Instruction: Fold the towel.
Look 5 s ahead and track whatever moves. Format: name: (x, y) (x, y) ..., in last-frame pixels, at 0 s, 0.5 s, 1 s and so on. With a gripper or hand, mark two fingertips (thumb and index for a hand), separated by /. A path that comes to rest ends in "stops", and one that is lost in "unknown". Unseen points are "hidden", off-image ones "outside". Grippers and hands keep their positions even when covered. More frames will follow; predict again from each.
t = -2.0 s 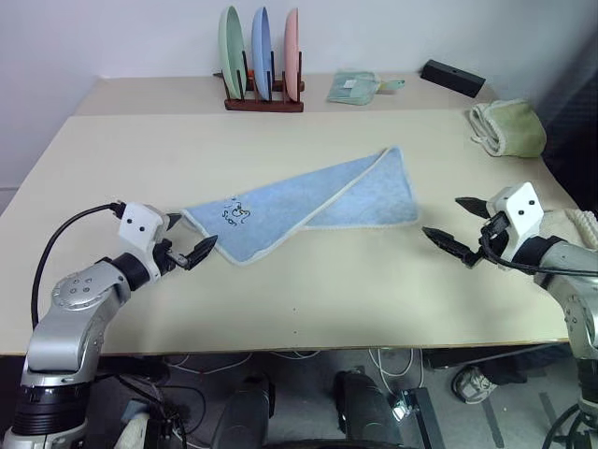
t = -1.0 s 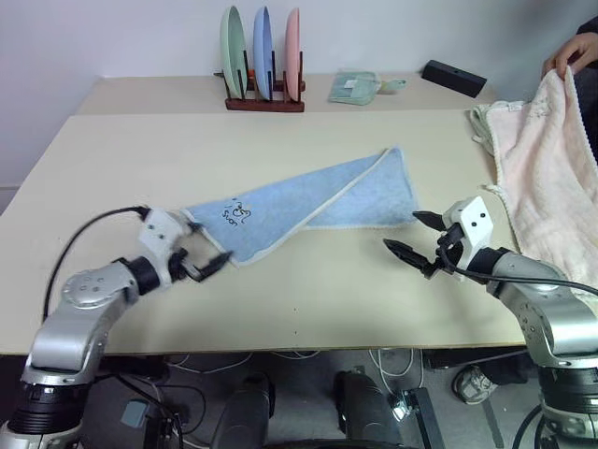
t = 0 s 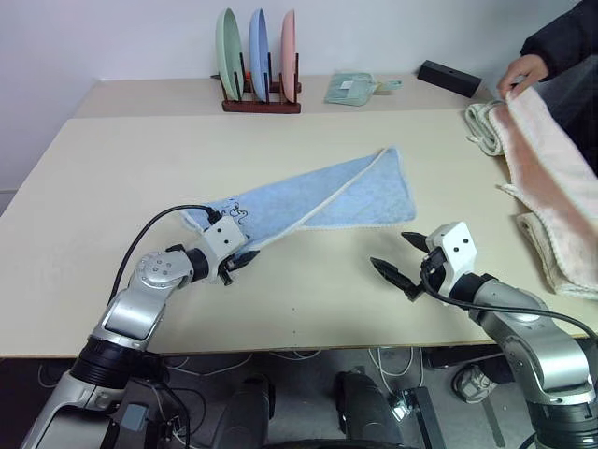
blue towel: (313, 201) (301, 209) (285, 223) (284, 224) (283, 221) (294, 219) (296, 209) (299, 205) (306, 226) stops
pink towel: (555, 178) (557, 177) (557, 179) (551, 185) (548, 183) (544, 181) (545, 180) (541, 178) (545, 182) stops
left gripper: (247, 238)/(260, 251) (222, 253)/(224, 255) (191, 266)/(194, 269) (193, 259)/(196, 263) (192, 259)/(195, 263) (197, 216)/(199, 219) (197, 199)/(199, 202) (194, 218)/(195, 221) (204, 243)/(204, 246) (208, 218)/(208, 221) (192, 210)/(208, 221)
right gripper: (401, 233)/(370, 258) (406, 206)/(377, 236) (394, 168)/(377, 206) (348, 165)/(353, 201) (372, 171)/(373, 175) (406, 197)/(408, 202) (416, 201)/(418, 204) (418, 231)/(419, 234) (427, 229)/(428, 233) (409, 192)/(410, 195) (409, 173)/(405, 198)
human hand: (512, 96)/(502, 97) (520, 101)/(505, 96) (528, 91)/(515, 86) outside outside outside outside outside outside outside outside

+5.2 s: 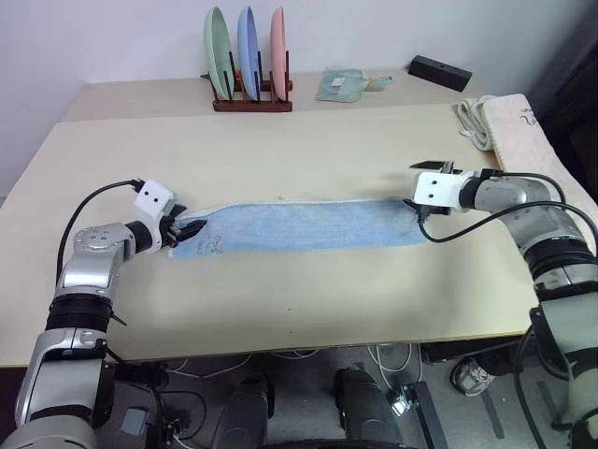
blue towel: (303, 226) (303, 227) (304, 226) (308, 226) (317, 228) stops
pink towel: (545, 181) (549, 184) (550, 185) (552, 186) (554, 187) (556, 187) (556, 187) (556, 187) (554, 187) (557, 188) (559, 191)
left gripper: (187, 208)/(207, 221) (196, 183)/(223, 201) (261, 210)/(281, 239) (310, 238)/(324, 274) (299, 232)/(317, 266) (290, 227)/(310, 259) (287, 231)/(307, 262) (286, 232)/(306, 263) (278, 237)/(301, 263) (244, 254)/(272, 265) (244, 246)/(254, 224)
right gripper: (409, 166)/(403, 199) (430, 222)/(401, 240) (423, 240)/(402, 236) (406, 234)/(399, 221) (375, 233)/(373, 229) (347, 234)/(348, 237) (350, 224)/(348, 229) (376, 195)/(370, 202) (355, 214)/(351, 222) (342, 190)/(324, 228) (313, 222)/(299, 263)

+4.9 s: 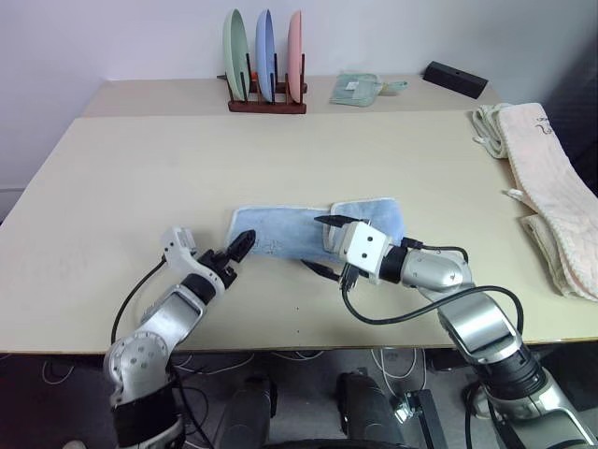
blue towel: (320, 232) (304, 227) (284, 220) (292, 219) (298, 226) (297, 226) (296, 227) (295, 227) (293, 227) (319, 218) (435, 187)
left gripper: (246, 249)/(254, 230) (235, 219)/(243, 203) (226, 188)/(230, 180) (292, 207)/(293, 204) (320, 233)/(321, 230) (306, 222)/(307, 219) (292, 214)/(293, 211) (275, 222)/(276, 219) (263, 232)/(262, 228) (269, 244)/(265, 238) (281, 240)/(276, 234)
right gripper: (314, 218)/(301, 260) (319, 226)/(305, 266) (327, 229)/(314, 269) (338, 236)/(323, 274) (341, 236)/(326, 266) (323, 223)/(315, 238) (313, 213)/(308, 217) (333, 211)/(319, 224) (335, 217)/(320, 223) (345, 222)/(340, 216) (455, 190)/(453, 186)

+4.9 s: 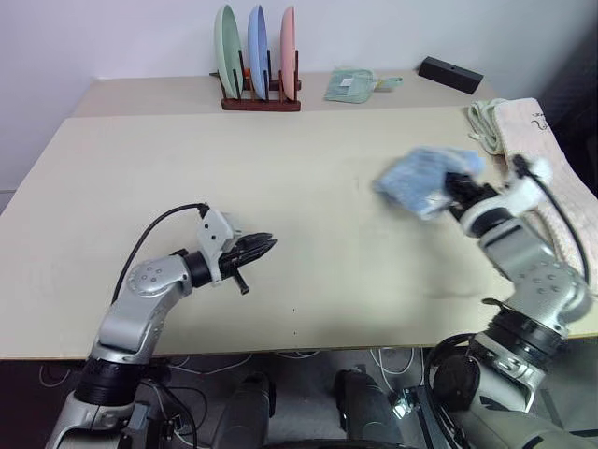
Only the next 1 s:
blue towel: (429, 180) (458, 215) (460, 216)
left gripper: (277, 240)/(272, 235) (298, 237)/(293, 231) (293, 238)/(290, 232)
right gripper: (448, 179)/(447, 175) (482, 235)/(478, 232) (531, 218)/(529, 207)

